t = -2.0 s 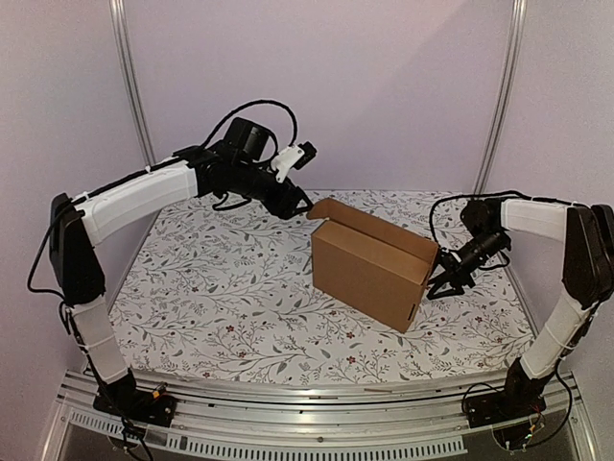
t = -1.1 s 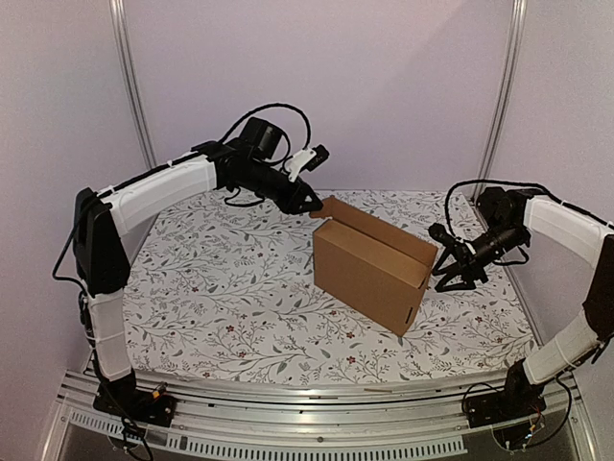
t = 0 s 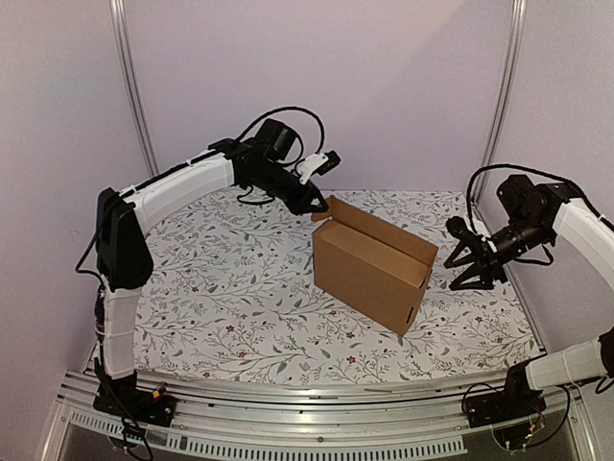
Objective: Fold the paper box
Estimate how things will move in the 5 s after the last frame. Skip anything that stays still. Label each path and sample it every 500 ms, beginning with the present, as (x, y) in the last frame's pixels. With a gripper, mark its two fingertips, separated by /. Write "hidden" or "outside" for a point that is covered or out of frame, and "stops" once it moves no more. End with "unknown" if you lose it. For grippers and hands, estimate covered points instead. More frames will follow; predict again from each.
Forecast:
brown cardboard box: (372, 263) (376, 264) (384, 271) (391, 277) (392, 277) (392, 277) (393, 278) (395, 279) (396, 279) (397, 278) (404, 270)
robot's left gripper: (326, 210)/(327, 210) (328, 209)/(329, 210) (339, 218)/(340, 218) (338, 225)/(339, 225) (340, 225)/(340, 226) (340, 225)/(341, 226) (341, 226)/(341, 226) (340, 229)/(340, 230) (340, 230)/(340, 230) (341, 233)/(341, 234) (345, 235)/(345, 235)
robot's right gripper: (451, 287)/(446, 266) (447, 284)/(442, 263) (447, 292)/(441, 271) (452, 294)/(445, 265) (425, 294)/(418, 260) (415, 279)/(411, 245) (406, 263)/(405, 227) (408, 282)/(403, 244) (393, 327)/(385, 313) (376, 302)/(374, 291) (376, 292)/(376, 279)

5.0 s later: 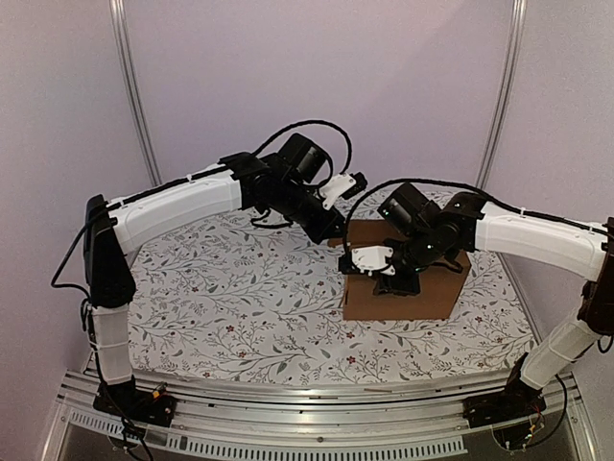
brown cardboard box: (405, 269) (407, 272) (407, 272) (406, 273) (405, 279) (404, 283) (406, 291) (405, 313) (400, 330) stops
robot's left gripper: (345, 235)/(345, 235) (346, 236)/(346, 236) (346, 236)/(346, 236) (345, 236)/(346, 237) (318, 234)/(330, 250) (378, 319)/(380, 323) (389, 260)/(393, 264) (382, 257)/(385, 259) (362, 219)/(374, 227) (347, 294)/(363, 308) (349, 312)/(366, 326)
robot's right gripper: (376, 293)/(376, 279) (397, 290)/(394, 265) (425, 228)/(429, 199) (406, 230)/(406, 220) (405, 223)/(405, 223) (405, 223)/(405, 223) (418, 226)/(418, 226) (437, 269)/(438, 268) (452, 242)/(458, 234) (446, 271)/(446, 255) (421, 308)/(419, 298)

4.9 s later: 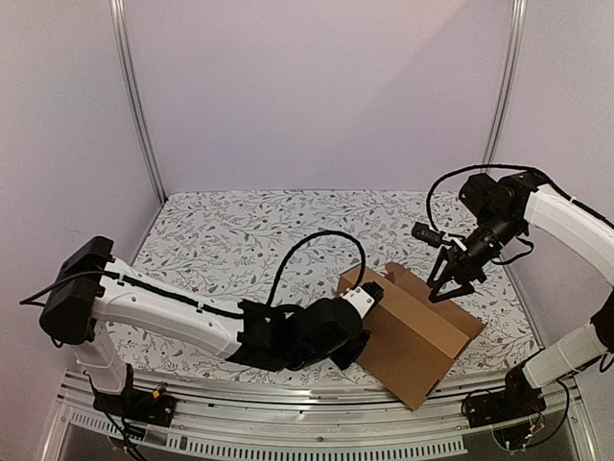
brown cardboard box: (400, 330) (398, 323) (379, 313) (386, 319) (390, 320) (387, 323) (398, 325) (409, 326) (414, 326) stops
robot's left gripper: (353, 320)/(369, 334) (324, 270)/(341, 281) (318, 222)/(335, 231) (341, 235)/(357, 247) (340, 242)/(357, 257) (347, 253)/(366, 268) (366, 270)/(385, 286) (378, 270)/(397, 286) (386, 270)/(405, 285) stops
robot's right gripper: (431, 300)/(429, 286) (389, 290)/(389, 288) (372, 265)/(375, 265) (432, 283)/(439, 276) (428, 291)/(432, 280) (428, 299)/(429, 294) (426, 296)/(427, 293) (432, 295)/(436, 282) (445, 334)/(442, 317) (419, 384)/(409, 372) (412, 376)/(406, 366)

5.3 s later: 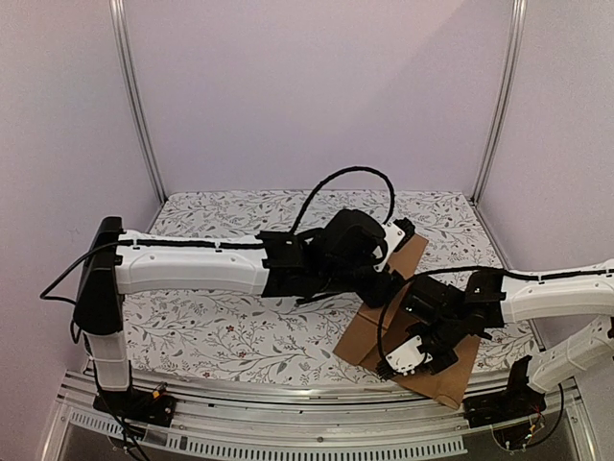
brown cardboard box: (413, 326) (419, 326) (420, 326) (420, 326) (420, 326) (420, 325) (419, 325) (420, 325) (422, 327) (428, 327) (421, 324)
robot's left gripper: (384, 268)/(402, 285) (401, 270)/(418, 284) (402, 270)/(420, 284) (402, 269)/(420, 283) (402, 269)/(420, 283) (401, 269)/(419, 283) (400, 269)/(418, 283) (397, 269)/(416, 282) (410, 275)/(427, 288) (429, 284)/(447, 298) (424, 303)/(440, 317)
robot's right gripper: (412, 369)/(407, 360) (430, 362)/(422, 345) (464, 316)/(464, 298) (449, 294)/(450, 282) (450, 292)/(451, 283) (453, 293)/(454, 284) (452, 290)/(453, 283) (451, 302)/(451, 296) (453, 302)/(453, 295) (482, 310)/(482, 298) (476, 316)/(476, 306)

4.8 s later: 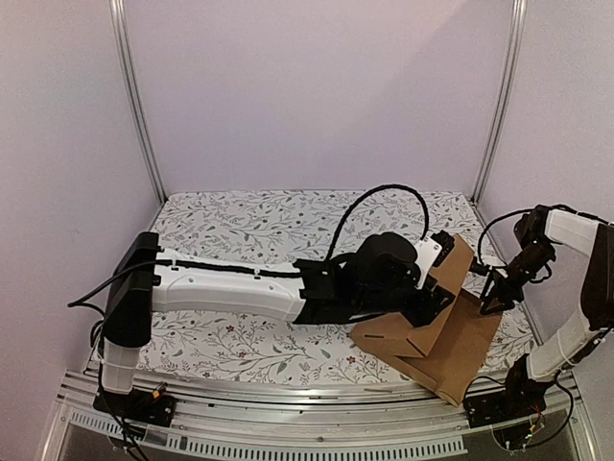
brown cardboard box: (432, 326) (400, 321) (391, 318) (377, 311) (366, 306) (359, 304) (352, 307) (350, 306) (350, 306) (378, 300) (386, 301)
robot's left gripper: (433, 288)/(451, 303) (408, 316)/(424, 330) (408, 318)/(422, 332) (360, 288)/(371, 308) (334, 335)/(350, 345) (316, 316)/(333, 325) (264, 278)/(284, 287) (264, 290)/(292, 296) (283, 289)/(310, 294) (311, 281)/(334, 289) (317, 276)/(340, 290)
robot's right gripper: (483, 312)/(483, 300) (477, 315)/(479, 305) (478, 297)/(482, 285) (446, 297)/(449, 284) (400, 236)/(404, 225) (391, 268)/(394, 263) (422, 295)/(425, 288) (415, 250)/(428, 235) (421, 220)/(441, 209) (414, 241)/(428, 235) (421, 254)/(432, 242)

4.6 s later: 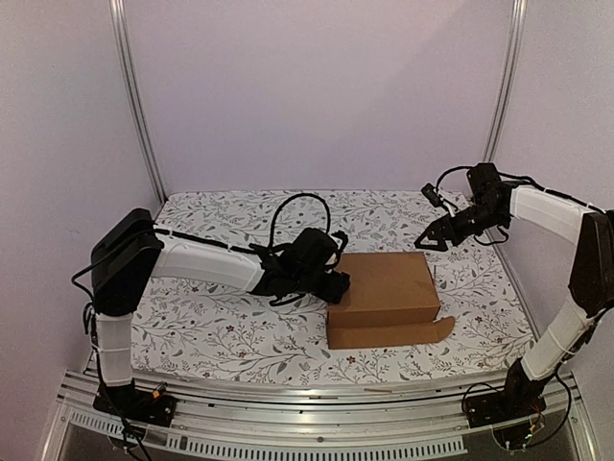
brown cardboard box: (385, 298) (387, 303) (389, 308) (388, 316) (387, 317) (387, 318) (387, 318) (380, 315) (361, 309) (350, 305) (350, 305)
robot's left gripper: (324, 275)/(347, 285) (327, 288)/(351, 303) (332, 298)/(357, 313) (311, 318)/(336, 332) (281, 335)/(299, 347) (312, 328)/(325, 339) (315, 310)/(332, 324) (328, 291)/(347, 303) (326, 268)/(340, 275) stops
robot's right gripper: (417, 244)/(430, 237) (418, 255)/(429, 237) (399, 268)/(407, 253) (419, 290)/(432, 282) (433, 279)/(445, 261) (410, 298)/(415, 278) (464, 357)/(448, 318) (455, 361)/(435, 324) (422, 363)/(401, 326) (412, 359)/(395, 319) (396, 361)/(378, 326)

